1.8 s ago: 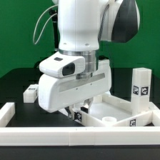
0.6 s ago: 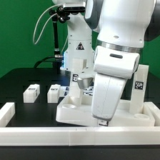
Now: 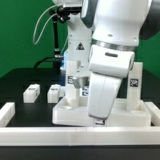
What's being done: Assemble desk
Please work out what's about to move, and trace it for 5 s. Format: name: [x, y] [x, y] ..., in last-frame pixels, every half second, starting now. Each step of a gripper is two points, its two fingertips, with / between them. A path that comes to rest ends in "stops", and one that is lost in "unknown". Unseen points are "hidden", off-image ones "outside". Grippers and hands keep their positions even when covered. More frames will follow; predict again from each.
white desk top with two legs: [102, 112] [103, 112] [105, 112] [107, 112] [107, 112] [107, 114] stops
gripper: [98, 120]/[98, 119] [104, 127]/[105, 126] [111, 125]/[111, 123] [105, 120]/[105, 118] [105, 123]/[105, 121] [103, 124]/[104, 117] [101, 128]/[104, 113] [101, 128]/[104, 113] [78, 87]/[89, 74] [74, 86]/[92, 78] [16, 69]/[45, 66]

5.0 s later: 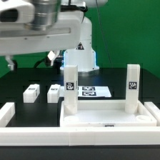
white desk top with two legs: [108, 115] [108, 115] [108, 115] [108, 115] [108, 115] [108, 115] [108, 115] [109, 115] [109, 115] [111, 116] [111, 116]
gripper: [16, 69]/[45, 66] [18, 68]/[47, 69] [10, 71]/[34, 74] [11, 70]/[34, 74] [19, 63]/[40, 65] [19, 71]/[38, 73] [27, 72]/[45, 75] [29, 79]/[47, 82] [36, 84]/[54, 88] [39, 88]/[57, 91] [39, 87]/[57, 91]

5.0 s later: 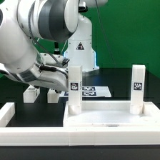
white desk leg: [54, 93] [54, 93] [54, 93] [54, 93] [53, 94] [53, 94] [53, 80] [60, 64] [74, 53] [80, 37] [87, 36]
gripper: [39, 87]/[57, 91] [41, 86]/[58, 90] [42, 86]/[60, 90] [42, 92]/[59, 97] [46, 93]/[54, 95] [46, 93]/[54, 95] [45, 87]/[53, 89] [50, 51]/[58, 52] [57, 51]/[65, 51] [81, 20]/[91, 20] [73, 23]/[83, 23]

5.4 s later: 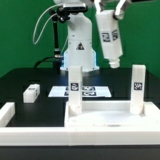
white desk leg: [110, 38] [120, 42] [139, 47] [150, 55] [156, 65] [153, 72] [150, 80] [151, 88] [153, 90] [153, 94] [151, 96]
gripper: [108, 20]/[119, 19] [116, 23]/[127, 23] [137, 29]/[151, 30] [145, 32]/[159, 33] [153, 46]/outside [150, 49]/outside [145, 59]/[159, 59] [146, 69]/[159, 69] [148, 69]/outside [148, 72]/outside [146, 77]/[159, 77]

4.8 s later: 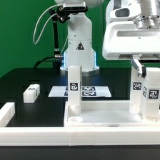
white desk top with two legs: [111, 116] [109, 116] [109, 116] [109, 116] [109, 116] [109, 116] [109, 116] [109, 116] [105, 115] [102, 114] [106, 115]
white desk leg: [151, 95] [150, 97] [148, 96] [148, 96] [148, 96] [148, 96] [148, 96] [148, 96] [145, 96] [141, 97] [144, 98]
gripper: [146, 75]/[159, 75] [145, 77]/[158, 77] [138, 77]/outside [136, 77]/outside [135, 64]/outside [135, 58]/outside [136, 56]/outside [133, 68]/outside [130, 79]/[158, 80] [137, 79]/[152, 80] [134, 79]/[146, 82]

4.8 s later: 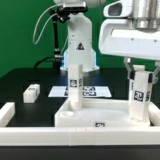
white desk top with two legs: [104, 114] [109, 116] [112, 117] stops
white desk leg: [142, 97] [146, 99] [152, 99] [152, 99] [152, 99] [152, 99] [153, 99] [153, 99] [152, 99] stops
gripper: [136, 79]/[150, 81] [140, 81]/[147, 83] [146, 81]/[150, 83] [139, 82]/outside [136, 83]/outside [141, 87]/outside [148, 86]/outside [146, 87]/[156, 90] [149, 87]/[151, 90] [147, 88]/outside [141, 89]/outside

